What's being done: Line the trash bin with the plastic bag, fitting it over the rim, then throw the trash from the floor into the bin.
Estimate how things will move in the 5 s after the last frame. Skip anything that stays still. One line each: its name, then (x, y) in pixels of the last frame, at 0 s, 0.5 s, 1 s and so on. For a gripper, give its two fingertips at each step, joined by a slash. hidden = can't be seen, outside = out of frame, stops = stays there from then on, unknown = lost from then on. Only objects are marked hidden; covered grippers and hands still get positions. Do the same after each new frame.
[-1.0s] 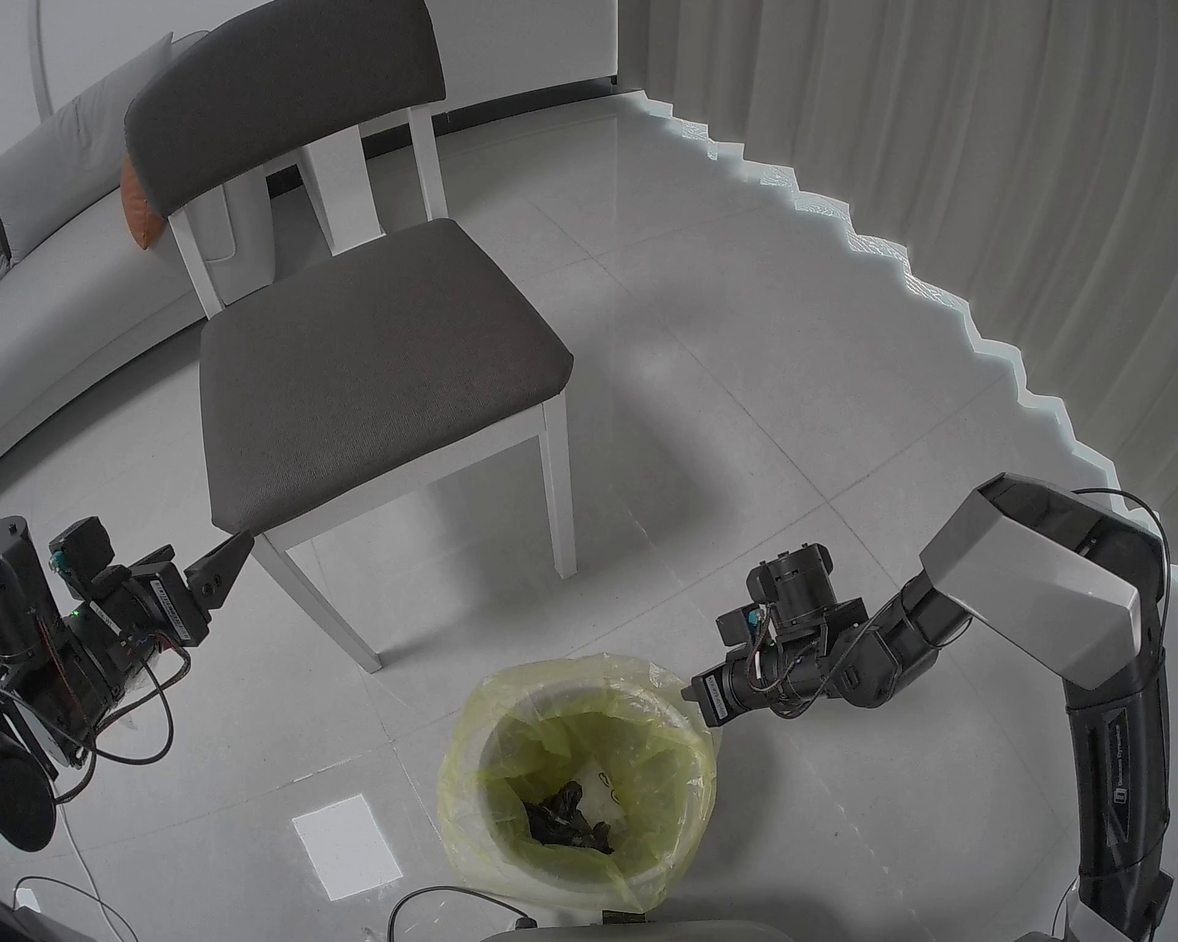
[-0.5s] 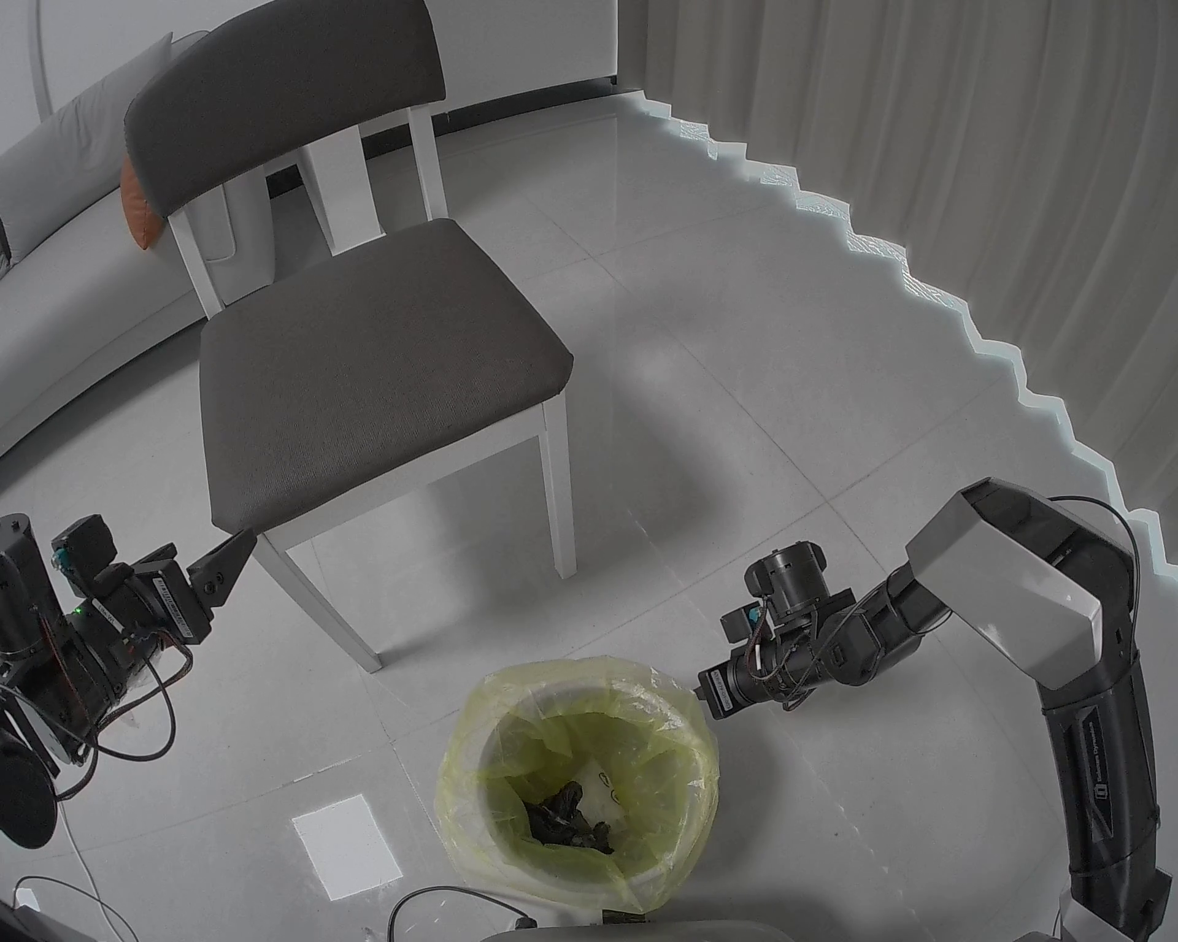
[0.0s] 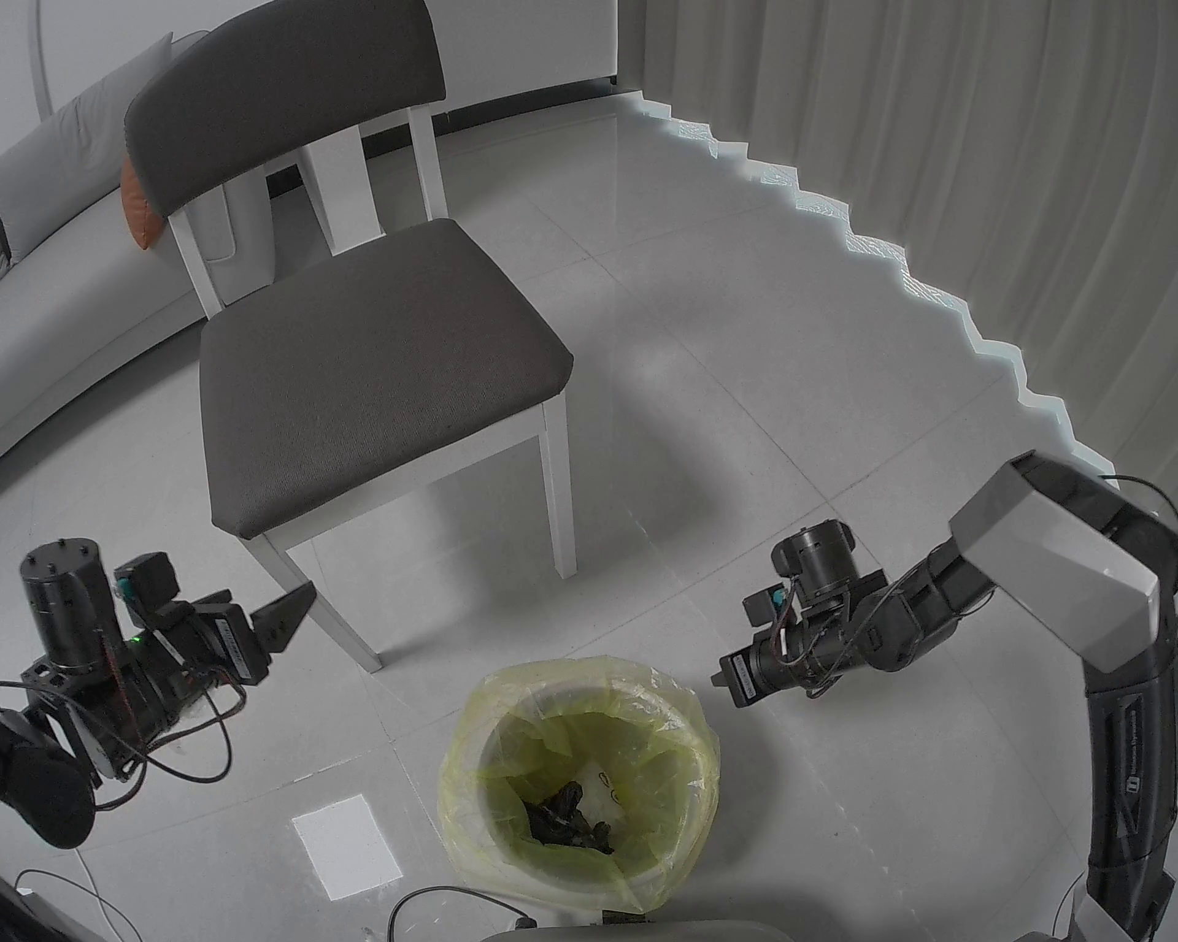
robot's left gripper: (234, 601)/(315, 599) (349, 658)/(432, 675) (411, 712)/(487, 738) (396, 716)/(469, 733) (427, 737)/(499, 757) (384, 685)/(458, 703) (276, 617)/(350, 625) (164, 608)/(234, 616) (88, 703)/(145, 734) (30, 758)/(87, 806) (50, 792)/(127, 821)
robot's right gripper: (715, 683)/(718, 681) (788, 622)/(791, 621) (882, 596)/(886, 594) (904, 596)/(907, 593) (901, 595)/(905, 593) (898, 594)/(902, 591) (963, 595)/(967, 593) (1104, 632)/(1107, 629) outside (1153, 761)/(1156, 759) (1154, 757)/(1157, 755)

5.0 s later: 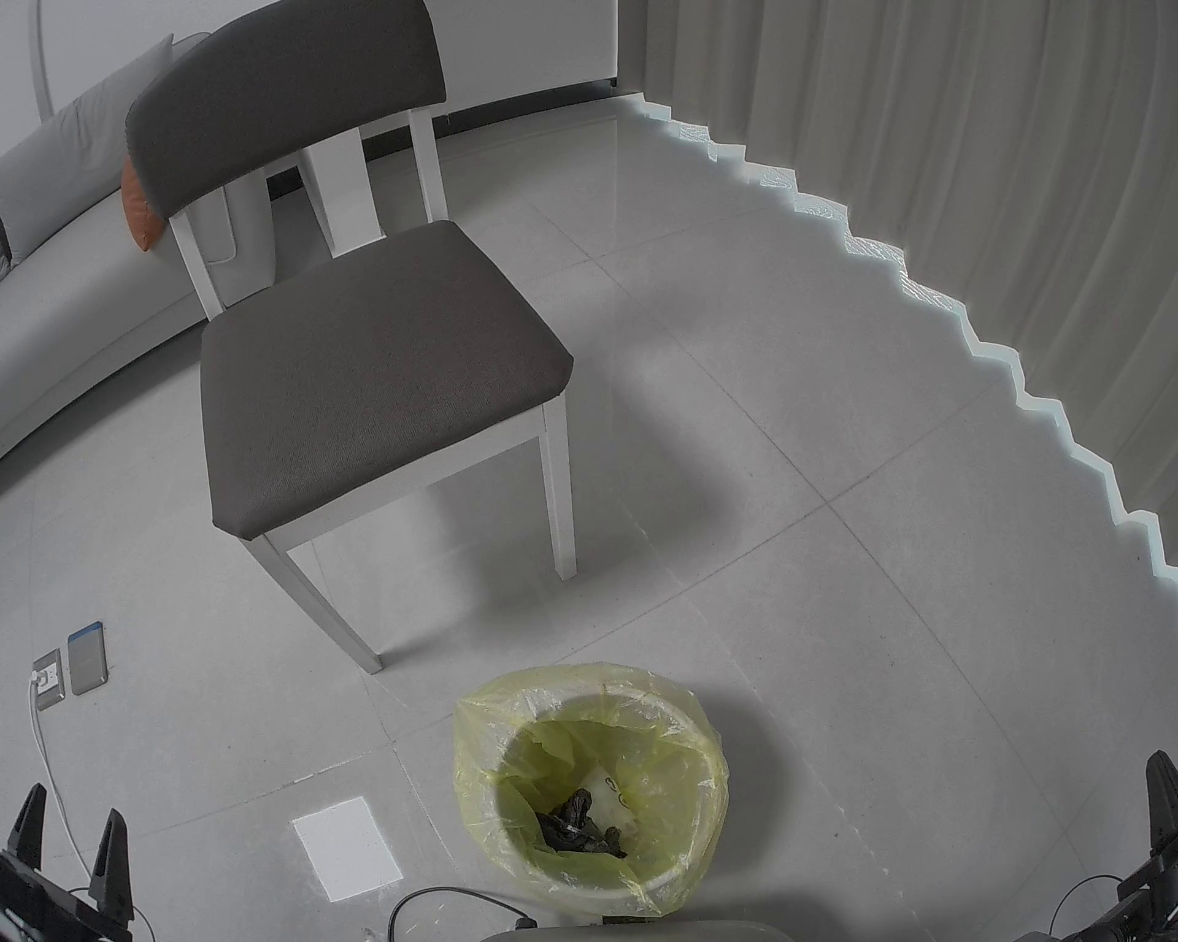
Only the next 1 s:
robot's right gripper: (1154, 757)/(1157, 755) outside (1147, 766)/(1150, 764)

